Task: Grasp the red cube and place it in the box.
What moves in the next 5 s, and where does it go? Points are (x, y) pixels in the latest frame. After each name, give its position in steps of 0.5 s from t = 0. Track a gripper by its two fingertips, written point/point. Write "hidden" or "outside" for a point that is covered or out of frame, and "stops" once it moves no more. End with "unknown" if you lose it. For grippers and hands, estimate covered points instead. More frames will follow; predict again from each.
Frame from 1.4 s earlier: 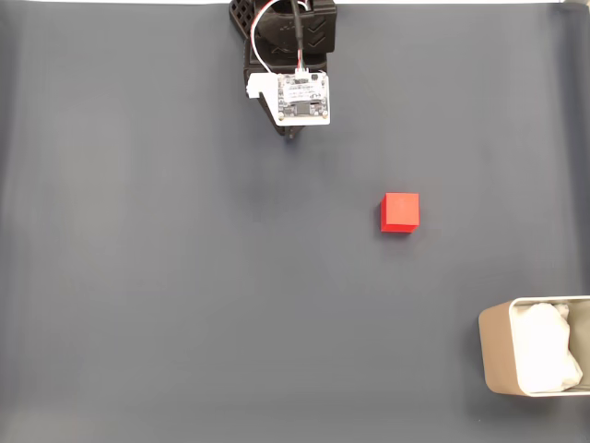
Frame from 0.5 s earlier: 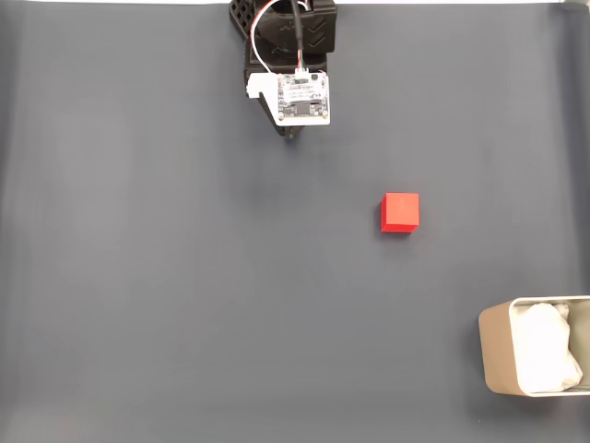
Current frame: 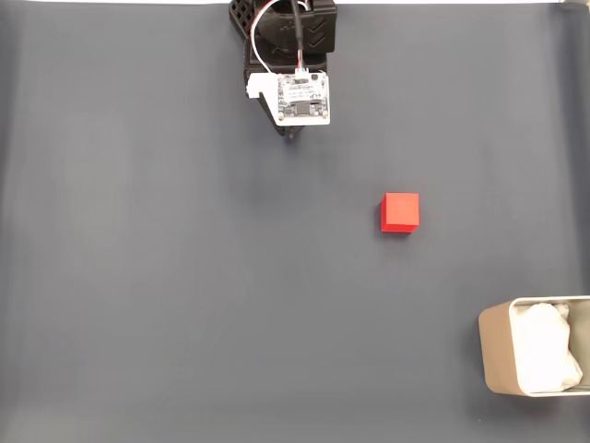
black robot gripper: (283, 135)/(291, 138) (283, 135)/(291, 138) (283, 135)/(291, 138) (283, 135)/(291, 138) (283, 135)/(291, 138) (283, 135)/(291, 138) (282, 142)/(291, 145) (280, 166)/(290, 168) (282, 180)/(293, 182) (298, 193)/(310, 195) (332, 188)/(347, 187)

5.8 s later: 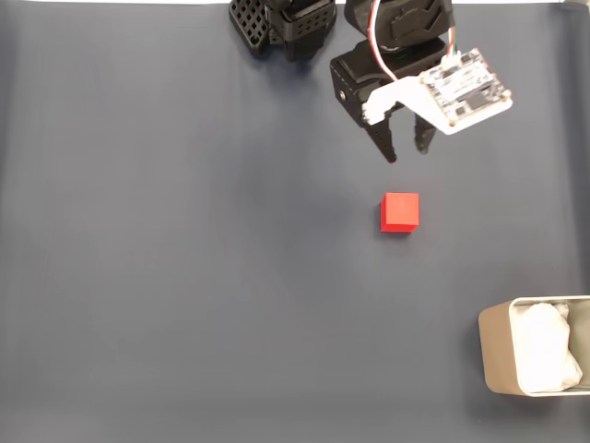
black robot gripper: (393, 162)/(424, 153) (396, 163)/(453, 128) (379, 183)/(442, 146) (371, 196)/(433, 160) (369, 202)/(430, 166) (368, 207)/(429, 171) (372, 210)/(432, 174) (375, 213)/(434, 177) (376, 216)/(435, 179) (377, 218)/(434, 181) (382, 221)/(439, 184)

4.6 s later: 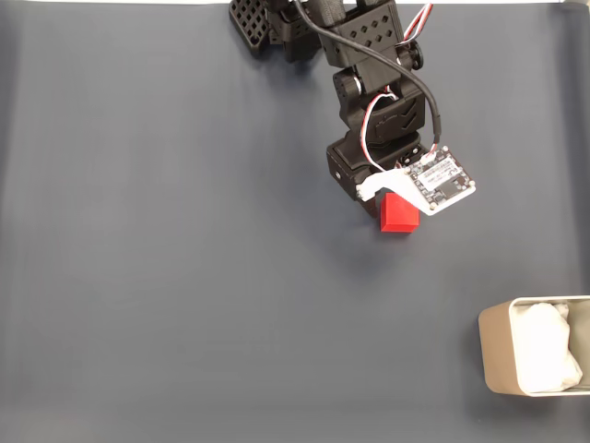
red cube: (399, 212) (402, 212) (409, 211) (416, 209) (421, 207) (424, 206) (423, 206) (422, 206) (439, 206) (474, 225) (510, 258)
black robot gripper: (377, 219)/(434, 182) (383, 222)/(440, 185) (391, 222)/(444, 186) (400, 222)/(447, 186) (406, 220)/(444, 188) (408, 218)/(440, 191) (408, 217)/(438, 193) (407, 216)/(436, 193) (420, 218)/(453, 194) (451, 238)/(490, 212) (486, 272)/(528, 245)

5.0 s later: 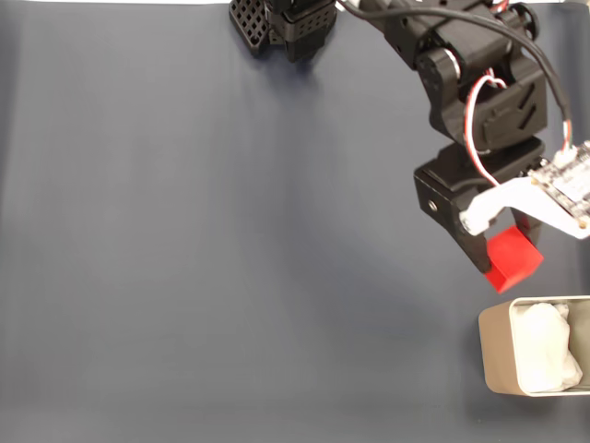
red cube: (510, 258) (538, 298) (559, 324) (569, 334) (572, 336) (576, 338) (564, 346) (535, 361) stops
black robot gripper: (486, 272)/(528, 245) (513, 311)/(557, 283) (536, 338)/(579, 308) (549, 350)/(588, 319) (555, 353)/(588, 318) (561, 355)/(588, 317) (565, 357)/(588, 313) (566, 357)/(588, 305) (547, 353)/(566, 325) (497, 339)/(512, 336) (341, 296)/(356, 295)

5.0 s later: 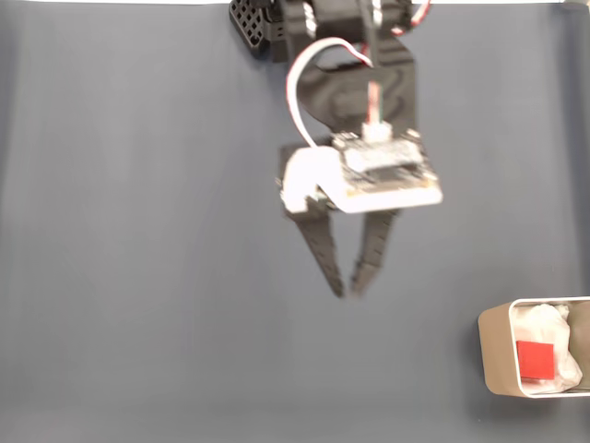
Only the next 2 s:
black robot gripper: (341, 296)/(356, 295) (314, 241)/(327, 242) (287, 186)/(298, 189) (283, 163)/(293, 165) (280, 141)/(289, 144)

